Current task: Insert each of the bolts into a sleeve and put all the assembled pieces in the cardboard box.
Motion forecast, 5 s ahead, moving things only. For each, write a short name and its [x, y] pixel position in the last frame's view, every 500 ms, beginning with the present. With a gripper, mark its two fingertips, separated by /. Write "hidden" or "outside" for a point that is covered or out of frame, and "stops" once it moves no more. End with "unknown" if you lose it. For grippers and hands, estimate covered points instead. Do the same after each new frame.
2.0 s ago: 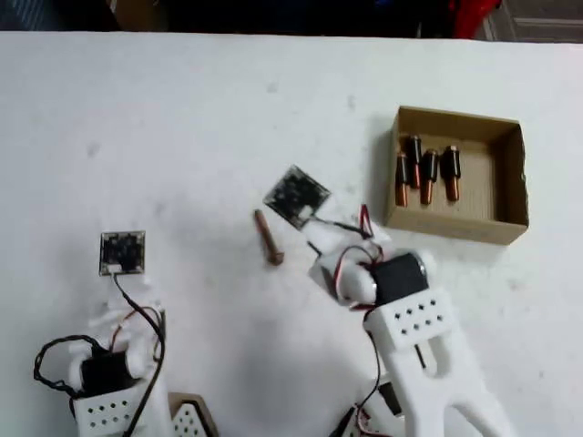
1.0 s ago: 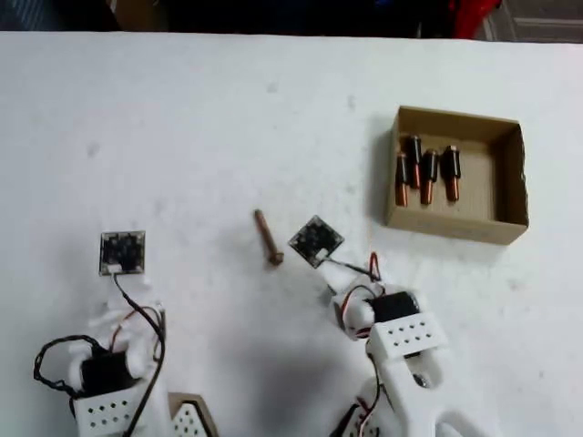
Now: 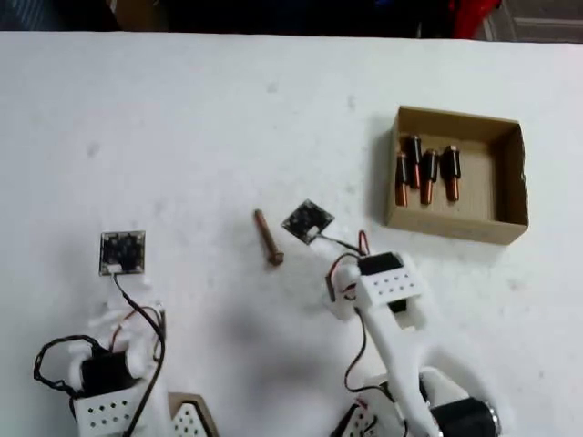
left gripper: [128, 314]/[138, 314] [128, 314]/[139, 314] [128, 314]/[139, 314] [128, 312]/[139, 312] [128, 307]/[139, 309] [128, 301]/[138, 304] [125, 270]/[134, 274] [117, 251]/[124, 252] [135, 234]/[144, 241] [161, 212]/[167, 224] [192, 205]/[202, 215]
right gripper: [335, 299]/[352, 286] [333, 280]/[349, 268] [330, 262]/[346, 251] [332, 251]/[348, 240] [340, 249]/[357, 238] [340, 252]/[357, 241] [339, 260]/[356, 250] [339, 260]/[357, 250] [340, 267]/[358, 258] [354, 262]/[371, 255] [358, 261]/[375, 254]

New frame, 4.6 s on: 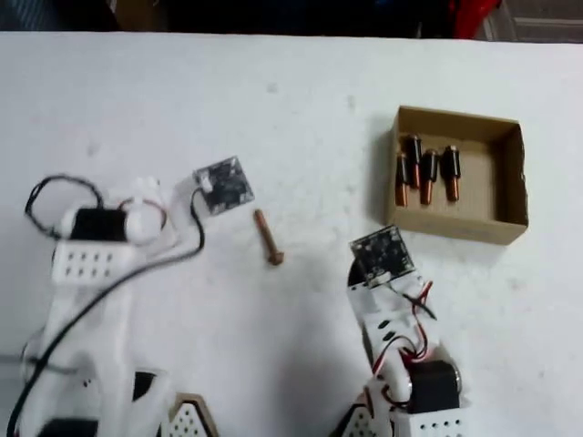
copper bolt: [269, 239] [269, 239] [269, 239] [269, 239] [269, 239] [268, 238] [266, 238] [266, 238] [247, 225] [194, 201] [181, 213]
left gripper: [164, 209]/[170, 221] [196, 205]/[207, 213] [228, 200]/[244, 206] [239, 217]/[260, 217] [250, 234]/[275, 229] [256, 246]/[279, 240] [261, 246]/[276, 243] [261, 246]/[275, 245] [238, 229]/[252, 233] [188, 201]/[201, 211] [171, 213]/[181, 227]

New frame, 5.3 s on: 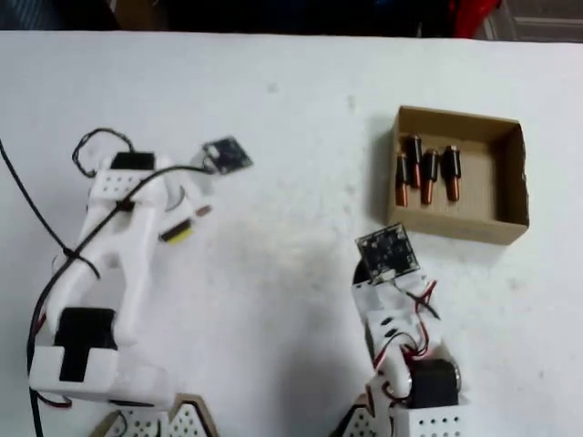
copper bolt: [183, 224] [189, 230] [191, 233] [193, 237] [194, 238] [194, 237] [194, 236] [193, 231] [194, 223] [196, 212] [196, 212]
left gripper: [169, 227]/[176, 240] [172, 229]/[176, 245] [173, 233]/[176, 250] [173, 237]/[177, 255] [173, 236]/[177, 257] [170, 227]/[175, 244] [167, 229]/[172, 257] [165, 226]/[169, 254] [163, 217]/[168, 242] [164, 201]/[175, 215] [172, 209]/[185, 214]

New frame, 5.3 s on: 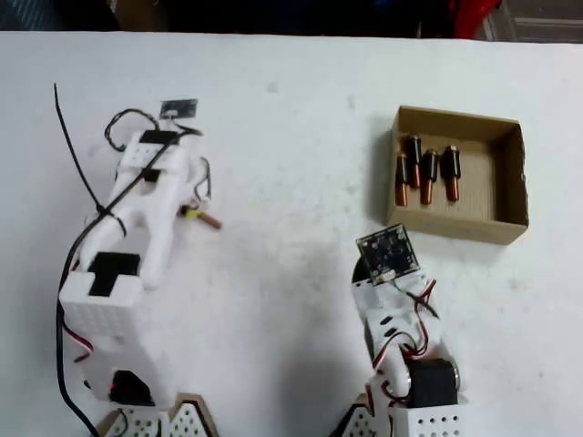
copper bolt: [196, 212] [196, 212] [196, 212] [196, 212] [196, 212] [196, 212] [196, 212] [196, 212] [193, 217] [186, 223] [177, 229]
left gripper: [177, 214]/[190, 214] [177, 216]/[190, 211] [176, 211]/[189, 205] [165, 217]/[211, 195] [164, 219]/[208, 194] [168, 220]/[209, 190] [172, 219]/[207, 191] [174, 218]/[199, 195] [178, 218]/[191, 206] [176, 217]/[188, 211] [172, 218]/[187, 222]

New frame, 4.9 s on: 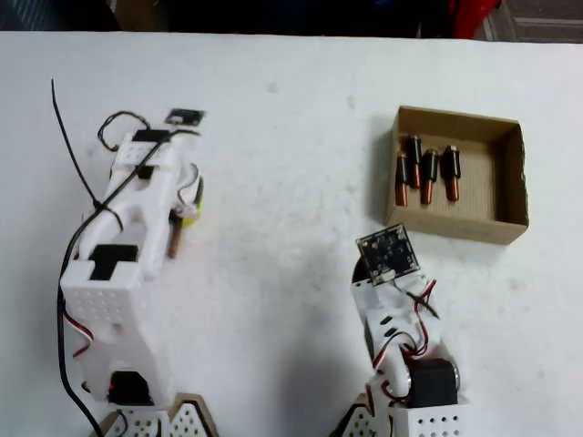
copper bolt: [177, 229] [178, 229] [177, 241] [176, 252] [175, 259] [175, 259] [175, 259] [178, 256] [181, 254] [174, 239] [167, 216]
left gripper: [172, 218]/[187, 221] [173, 218]/[188, 223] [173, 229]/[188, 234] [174, 239]/[189, 245] [174, 245]/[190, 251] [172, 242]/[198, 252] [171, 235]/[200, 245] [175, 235]/[200, 244] [179, 235]/[200, 242] [172, 219]/[188, 224] [165, 195]/[181, 200]
right gripper: [359, 259]/[376, 253] [359, 259]/[376, 253] [359, 259]/[376, 253] [359, 259]/[376, 253] [359, 259]/[376, 253] [358, 260]/[375, 254] [358, 260]/[375, 254] [358, 260]/[375, 254] [358, 260]/[375, 254] [356, 260]/[373, 253] [342, 257]/[359, 248]

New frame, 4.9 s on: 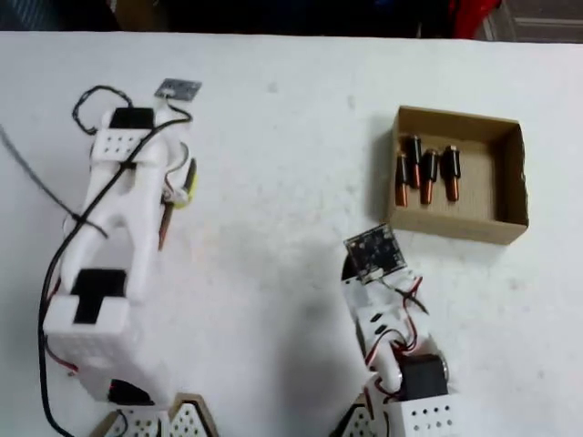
copper bolt: [168, 218] [166, 209] hidden [189, 164] [221, 153] [243, 143] [251, 144] [254, 157] [260, 168] [262, 176] [265, 188]
black sleeve: hidden [329, 251] [298, 241] [292, 224] [281, 227] [275, 225] stops
left gripper: [165, 198]/[180, 203] [167, 184]/[183, 189] [172, 165]/[189, 169] [180, 150]/[198, 156] [207, 138]/[228, 144] [226, 126]/[249, 132] [233, 127]/[256, 132] [239, 139]/[261, 145] [244, 150]/[267, 156] [248, 159]/[270, 165] [252, 172]/[273, 178]
right gripper: [348, 258]/[365, 249] [318, 253]/[335, 242] [287, 243]/[305, 231] [280, 225]/[300, 214] [269, 228]/[290, 217] [264, 227]/[285, 215] stops

